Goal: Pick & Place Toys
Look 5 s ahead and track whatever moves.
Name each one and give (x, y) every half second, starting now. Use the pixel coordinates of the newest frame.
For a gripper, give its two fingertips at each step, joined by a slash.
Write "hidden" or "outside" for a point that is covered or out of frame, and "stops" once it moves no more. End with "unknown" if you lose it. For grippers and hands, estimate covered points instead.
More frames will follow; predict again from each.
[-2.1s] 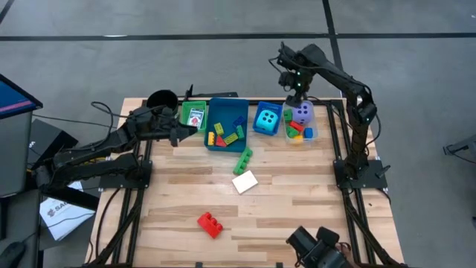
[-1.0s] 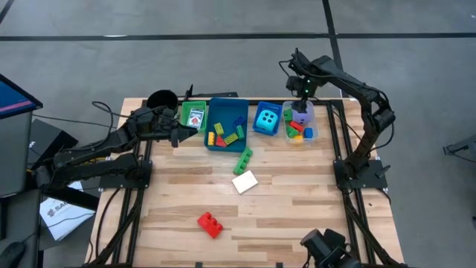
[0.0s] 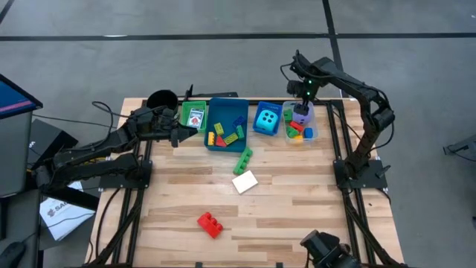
purple die: (302, 113) (302, 113) (301, 114) (301, 114) (302, 116) (304, 118) (304, 118) (306, 121) stops
robot's right gripper: (296, 113)/(301, 99) (304, 119)/(307, 103) (299, 118)/(301, 102) (299, 122)/(301, 107) (301, 119)/(303, 110) (305, 110)/(305, 108) (302, 114)/(304, 107) (304, 124)/(308, 112) (304, 126)/(309, 114) (306, 125)/(310, 113) (303, 123)/(307, 110)

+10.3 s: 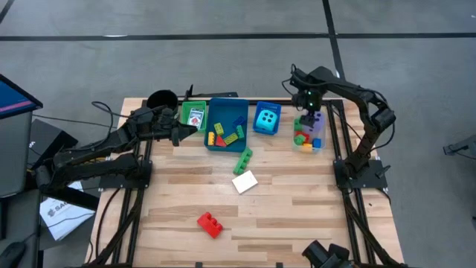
purple die: (312, 122) (296, 104) (281, 106) (273, 112) stops
robot's right gripper: (308, 125)/(312, 113) (293, 107)/(299, 95) (272, 109)/(277, 96) (266, 118)/(270, 105) (266, 118)/(271, 105) (265, 118)/(271, 103) (266, 118)/(271, 103) (265, 109)/(270, 92) (259, 100)/(267, 82) (258, 127)/(267, 107) (275, 167)/(284, 153)

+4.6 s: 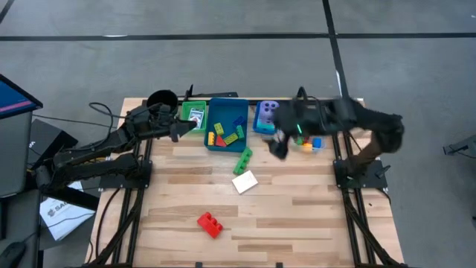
white and red card box: (245, 182) (245, 182) (245, 182) (245, 182) (245, 182) (245, 182) (245, 182) (245, 185) (245, 185) (246, 187) (228, 162)
robot's left gripper: (197, 123)/(197, 124) (198, 135)/(198, 137) (199, 141)/(199, 143) (212, 148)/(211, 149) (215, 145)/(214, 146) (215, 145)/(215, 146) (215, 145)/(215, 147) (215, 150)/(214, 152) (215, 150)/(214, 152) (203, 138)/(202, 141) (185, 126)/(185, 126)
robot's right gripper: (262, 137)/(272, 115) (275, 165)/(281, 153) (253, 171)/(259, 164) (267, 198)/(273, 185) (270, 192)/(267, 173) (262, 184)/(260, 166) (251, 186)/(248, 167) (252, 193)/(246, 175) (251, 193)/(248, 178) (251, 194)/(250, 180) (234, 173)/(235, 156)

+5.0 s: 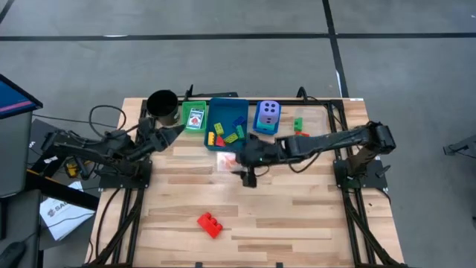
white and red card box: (228, 162) (226, 155) (224, 149) (223, 148) (222, 148) (222, 149) (221, 148) (205, 130) (192, 116) stops
robot's left gripper: (185, 126)/(185, 126) (196, 143)/(195, 142) (202, 149)/(201, 146) (213, 147)/(212, 142) (219, 150)/(219, 145) (219, 147)/(219, 146) (219, 143)/(219, 143) (207, 125)/(208, 125) (185, 110)/(187, 111) (186, 114)/(188, 116) (190, 109)/(195, 115)
robot's right gripper: (234, 173)/(235, 156) (225, 157)/(226, 139) (229, 155)/(230, 137) (229, 157)/(229, 139) (229, 158)/(230, 140) (228, 159)/(229, 140) (228, 163)/(230, 143) (235, 150)/(238, 130) (238, 146)/(242, 126) stops

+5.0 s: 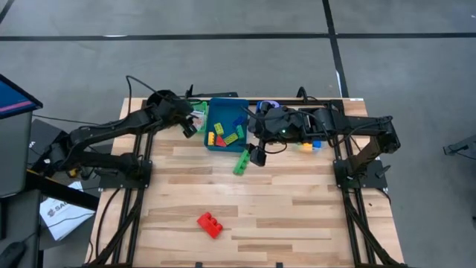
robot's left gripper: (190, 109)/(195, 115) (188, 103)/(196, 111) (209, 136)/(213, 144) (227, 158)/(232, 166) (230, 162)/(237, 168) (235, 160)/(242, 165) (235, 168)/(242, 172) (236, 171)/(241, 174) (236, 176)/(237, 177) (238, 169)/(239, 170) (236, 169)/(242, 170)
robot's right gripper: (237, 145)/(242, 125) (237, 145)/(242, 126) (239, 150)/(246, 133) (245, 164)/(252, 146) (247, 162)/(253, 143) (244, 161)/(250, 143) stops

